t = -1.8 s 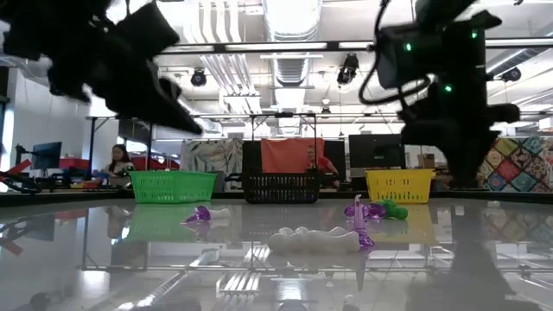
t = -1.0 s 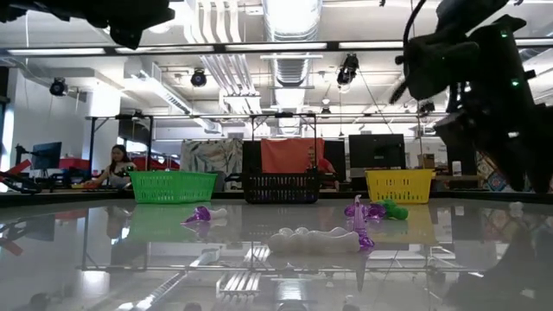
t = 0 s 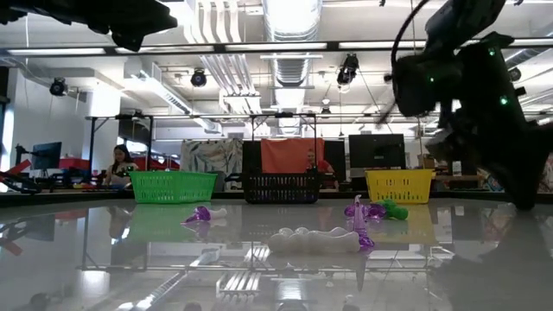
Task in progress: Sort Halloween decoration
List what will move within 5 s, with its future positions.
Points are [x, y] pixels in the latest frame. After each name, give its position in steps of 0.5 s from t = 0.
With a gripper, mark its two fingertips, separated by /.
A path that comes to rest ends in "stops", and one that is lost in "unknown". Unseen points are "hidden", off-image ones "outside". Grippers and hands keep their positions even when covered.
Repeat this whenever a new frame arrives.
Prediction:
white plastic fangs: hidden hidden hidden [490, 208] [487, 209] [485, 209] [489, 210] [463, 194] hidden hidden hidden
robot's left gripper: [176, 22]/[170, 15] [181, 32]/[176, 26] [186, 37]/[181, 31] [186, 38]/[181, 32] [187, 40]/[183, 34] [189, 34]/[185, 28] [189, 37]/[185, 30] [196, 55]/[192, 50] outside outside outside
robot's right gripper: [531, 212]/[531, 212] [451, 163]/[451, 163] [501, 168]/[503, 168] [493, 205]/[497, 202] [494, 198]/[497, 195] [471, 189]/[490, 189] [484, 216]/[499, 215] [481, 215]/[481, 215] [342, 111]/[342, 111] [253, 45]/[253, 45] [206, 108]/[206, 108]

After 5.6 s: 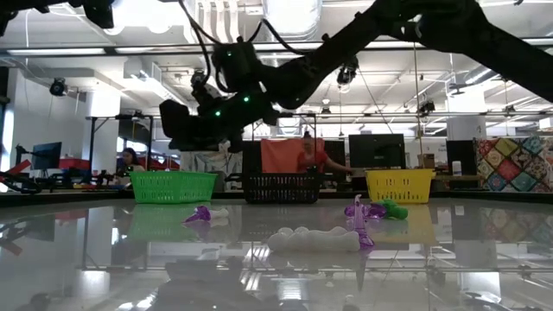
purple translucent toy: [198, 214] [198, 214] [198, 214] [198, 214] [198, 214] [203, 214] [216, 215] hidden hidden hidden hidden
robot's left gripper: outside outside outside [167, 45]/[158, 23] [170, 108]/[162, 85] [201, 157]/[201, 143] [225, 210]/[229, 211] [214, 210]/[218, 212] [208, 184]/[210, 184] [193, 119]/[185, 113] [156, 78]/[137, 59]
robot's right gripper: [172, 142]/[179, 144] [223, 45]/[233, 46] [306, 23]/[309, 32] [387, 64]/[389, 74] [452, 131]/[452, 136] [449, 152]/[449, 158] [429, 166]/[431, 170] [424, 164]/[426, 169] [412, 161]/[415, 167] [372, 113]/[367, 128] [381, 63]/[373, 82]

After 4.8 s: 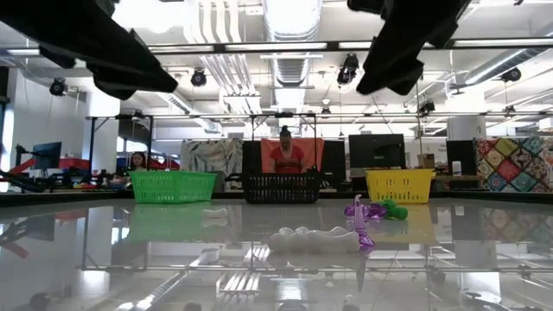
robot's left gripper: [175, 87]/[162, 72] [128, 36]/[99, 9] [76, 6]/outside outside outside outside outside outside stops
robot's right gripper: [365, 75]/[359, 93] [425, 63]/[414, 83] [457, 70]/[438, 88] [440, 77]/[426, 93] [474, 68]/[455, 87] outside/[536, 77] outside/[540, 90] outside/[544, 86] outside/[540, 87] outside/[534, 89] outside/[534, 88]

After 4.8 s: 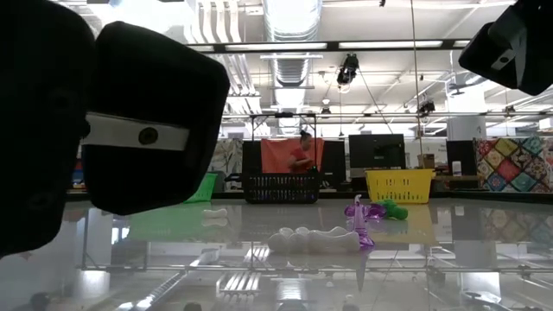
robot's left gripper: outside outside outside [55, 108]/[54, 108] [243, 98]/[243, 98] [267, 123]/[267, 123] [269, 145]/[272, 145] [273, 94]/[275, 89] [248, 17]/[245, 9] [228, 6]/outside [229, 8]/outside
robot's right gripper: outside/[534, 88] outside/[535, 88] outside/[534, 87] outside/[527, 87] [388, 84]/[384, 90] [349, 110]/[350, 111] [337, 94]/[340, 98] [369, 111]/[375, 121] [415, 167]/[426, 172] [400, 191]/[414, 193] [397, 217]/[410, 216]

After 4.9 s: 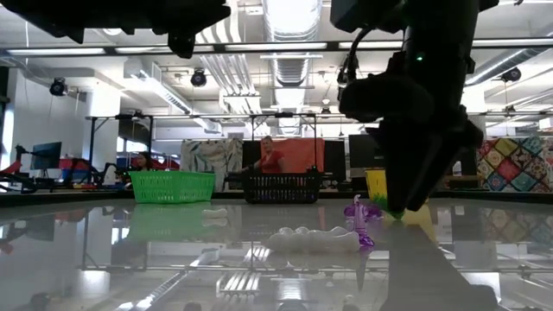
green plastic toy: [388, 206] [383, 208] [380, 209] [380, 209] [380, 209] [380, 209] [379, 201] [382, 167] hidden hidden hidden
robot's left gripper: [228, 10]/[225, 1] [230, 10]/[226, 0] [236, 24]/[233, 15] [238, 15]/[235, 5] [238, 15]/[235, 5] [238, 15]/[235, 5] [239, 11]/[236, 1] [244, 27]/[241, 18] [260, 37]/[258, 27] [247, 78]/[246, 68] [198, 141]/[194, 135]
robot's right gripper: [398, 212]/[412, 211] [400, 217]/[403, 216] [414, 176]/[414, 176] [433, 147]/[432, 147] [400, 186]/[394, 181] [388, 208]/[383, 203] [384, 217]/[384, 216] [395, 155]/[395, 155] [395, 139]/[396, 139] [388, 159]/[395, 157] [369, 136]/[376, 136]

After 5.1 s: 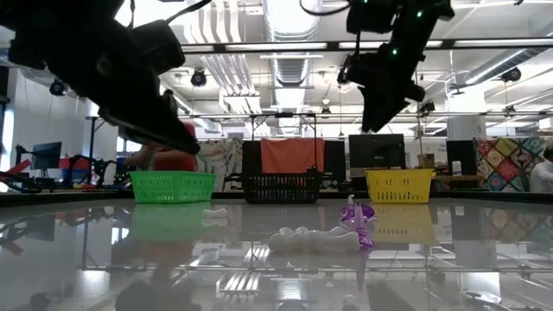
white plastic fangs: [216, 213] [216, 213] [218, 201] [215, 148] [187, 127] hidden hidden hidden hidden hidden hidden
purple translucent toy: [351, 211] [351, 211] [351, 211] [351, 211] [351, 211] [351, 211] [351, 211] [350, 211] [349, 211] [332, 180] hidden
robot's left gripper: [196, 149]/[192, 143] [217, 192]/[214, 192] [213, 214]/[213, 214] [219, 137]/[219, 137] [178, 134]/[178, 134] [174, 143]/[179, 144] [207, 114]/[210, 110] [221, 69]/[221, 60] [220, 69]/[221, 61] [221, 76]/[223, 68] [222, 84]/[224, 75]
robot's right gripper: [365, 132]/[373, 133] [364, 121]/[372, 121] [352, 113]/[361, 115] [352, 110]/[360, 112] [347, 107]/[355, 110] [351, 111]/[358, 116] [363, 125]/[363, 130] [355, 162]/[353, 164] [343, 207]/[342, 207] [338, 194]/[338, 194] [280, 120]/[280, 121]

